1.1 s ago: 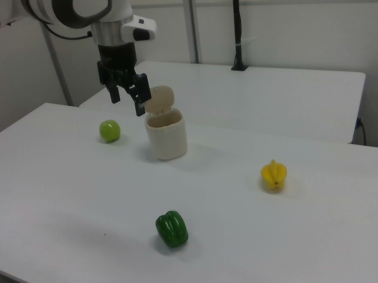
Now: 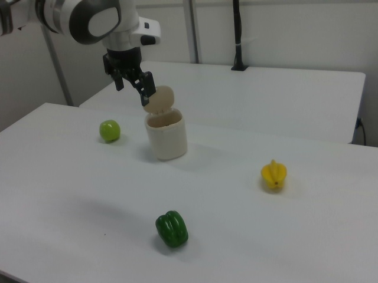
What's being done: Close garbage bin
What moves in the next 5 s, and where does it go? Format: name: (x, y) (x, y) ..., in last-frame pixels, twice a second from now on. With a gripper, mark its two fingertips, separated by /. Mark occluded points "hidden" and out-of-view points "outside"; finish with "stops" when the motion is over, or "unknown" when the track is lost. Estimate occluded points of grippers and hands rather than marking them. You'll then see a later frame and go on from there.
cream bin lid: (158, 99) (158, 99) (158, 99) (158, 99) (158, 99) (158, 99) (161, 108) (163, 118) stops
gripper: (145, 103)/(122, 89) (145, 99)/(122, 88) (140, 93)/(139, 92) (150, 78)/(150, 78) (145, 75)/(145, 75) (151, 81)/(151, 81) (162, 88)/(161, 88) (165, 118)/(164, 118) (165, 120)/(165, 120) (162, 116)/(162, 116) (138, 118)/(138, 118)

